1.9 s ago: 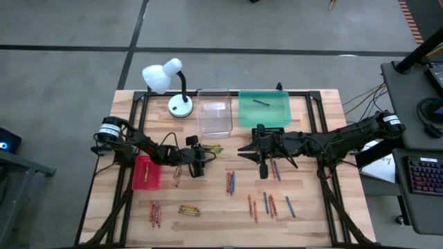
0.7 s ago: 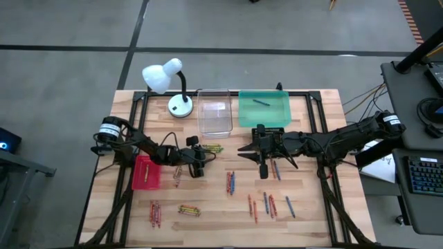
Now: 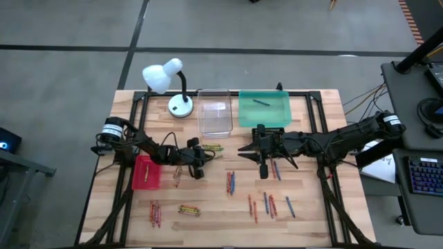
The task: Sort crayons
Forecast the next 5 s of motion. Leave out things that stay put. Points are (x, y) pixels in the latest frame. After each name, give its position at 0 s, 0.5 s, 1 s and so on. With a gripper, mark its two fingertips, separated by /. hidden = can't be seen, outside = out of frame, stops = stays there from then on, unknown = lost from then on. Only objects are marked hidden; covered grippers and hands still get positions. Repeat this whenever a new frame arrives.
yellow crayon: (214, 158) (212, 159) (211, 158) hidden hidden hidden (146, 174) stops
robot's left gripper: (209, 161)/(209, 161) (209, 162)/(209, 162) (209, 159)/(209, 159) (209, 150)/(209, 150) (205, 135)/(205, 135) (154, 154)/(154, 154) (140, 166)/(140, 166) (138, 165)/(142, 168) (173, 149)/(175, 154) (189, 151)/(190, 157) (190, 149)/(191, 155)
robot's right gripper: (238, 154)/(237, 151) (238, 154)/(238, 151) (238, 154)/(238, 151) (238, 154)/(237, 151) (239, 151)/(239, 148) (240, 145)/(240, 142) (241, 145)/(241, 142) (241, 143)/(241, 140) (241, 148)/(242, 145) (265, 170)/(267, 169) (280, 174)/(282, 173)

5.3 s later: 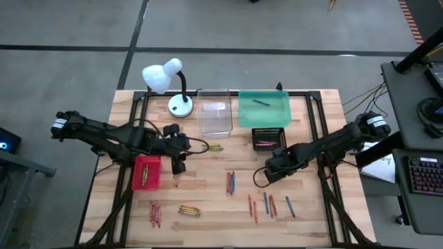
blue crayon: hidden (277, 171) (277, 171) (277, 171) (278, 167) (278, 163) hidden hidden hidden (259, 109) hidden
robot's left gripper: (191, 148)/(192, 153) (191, 147)/(192, 153) (191, 147)/(192, 153) (192, 147)/(193, 153) (195, 148)/(196, 154) (198, 150)/(199, 156) (204, 139)/(204, 145) (201, 138)/(203, 143) (200, 144)/(202, 149) (199, 147)/(201, 152) (193, 152)/(195, 156)
robot's right gripper: (281, 175)/(283, 174) (277, 171)/(279, 170) (276, 169)/(278, 168) (277, 168)/(278, 168) (277, 166)/(278, 166) (265, 151)/(265, 151) (261, 107)/(261, 107) (262, 99)/(262, 99) (260, 100)/(261, 100) (259, 97)/(261, 93) (252, 102)/(254, 99)

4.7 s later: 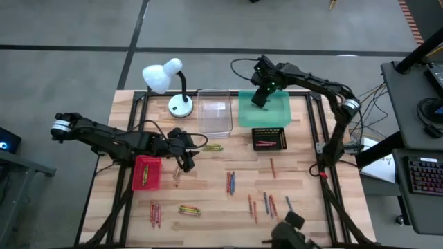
pink crayon: (179, 178) (179, 178) (179, 178) (179, 178) (179, 178) hidden hidden hidden hidden (209, 159) (204, 156)
robot's left gripper: (196, 148)/(198, 152) (192, 156)/(195, 159) (192, 171)/(195, 173) (192, 177)/(195, 180) (183, 178)/(187, 181) (176, 180)/(182, 184) (179, 181)/(184, 184) (183, 182)/(183, 183) (188, 171)/(188, 171) (210, 159)/(210, 159) (205, 156)/(205, 156)
robot's right gripper: (258, 95)/(260, 92) (248, 113)/(249, 110) (237, 136)/(238, 132) (237, 136)/(238, 132) (238, 138)/(238, 134) (236, 140)/(236, 137) (235, 140)/(236, 137) (235, 140)/(236, 137) (232, 139)/(233, 136) (215, 150)/(215, 147) (211, 151)/(210, 145)

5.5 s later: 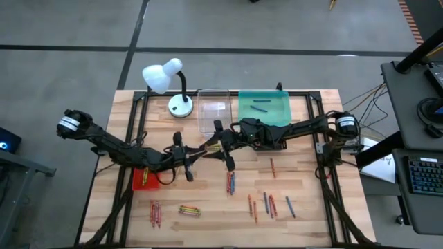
pink crayon: (199, 154) (198, 154) hidden hidden (265, 140) stops
robot's left gripper: (206, 150)/(206, 150) (206, 149)/(207, 152) (204, 138)/(207, 145) (204, 106)/(206, 111) (204, 102)/(206, 106) (194, 117)/(196, 121) (187, 143)/(189, 146) (185, 162)/(188, 165) (179, 162)/(184, 167) stops
robot's right gripper: (202, 155)/(200, 147) (202, 150)/(202, 150) (244, 133)/(245, 133) (265, 133)/(265, 132) (265, 134)/(265, 130) (258, 130)/(259, 127) (251, 128)/(251, 125) (243, 132)/(243, 129) (241, 138)/(241, 135) stops

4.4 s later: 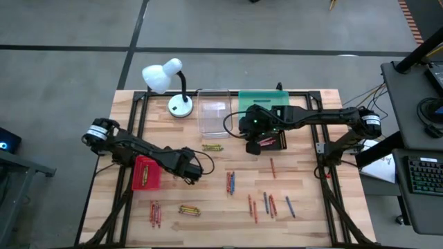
robot's left gripper: (178, 163)/(183, 168) (178, 163)/(183, 168) (180, 164)/(185, 169) (181, 164)/(186, 169) (180, 164)/(185, 169) (179, 165)/(184, 170) (180, 167)/(185, 172) (184, 170)/(184, 171) (184, 167)/(184, 167) (167, 158)/(167, 158) (150, 168)/(150, 168)

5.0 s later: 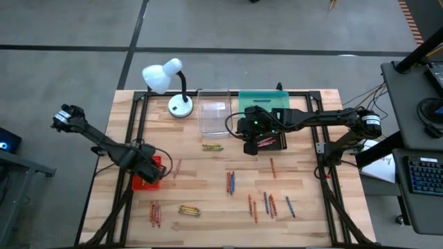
robot's left gripper: (150, 168)/(150, 168) (147, 167)/(150, 168) (169, 148)/(172, 150) (181, 142)/(183, 144) (184, 146)/(186, 149) (185, 147)/(188, 150) (187, 146)/(189, 149) (187, 146)/(189, 149) (187, 146)/(189, 149) (187, 144)/(189, 147) (185, 134)/(187, 137)
robot's right gripper: (236, 137)/(236, 134) (236, 137)/(236, 135) (227, 135)/(227, 132) (225, 141)/(226, 138) (221, 153)/(222, 150) (237, 174)/(238, 172) (255, 176)/(257, 174) (236, 172)/(238, 171) stops

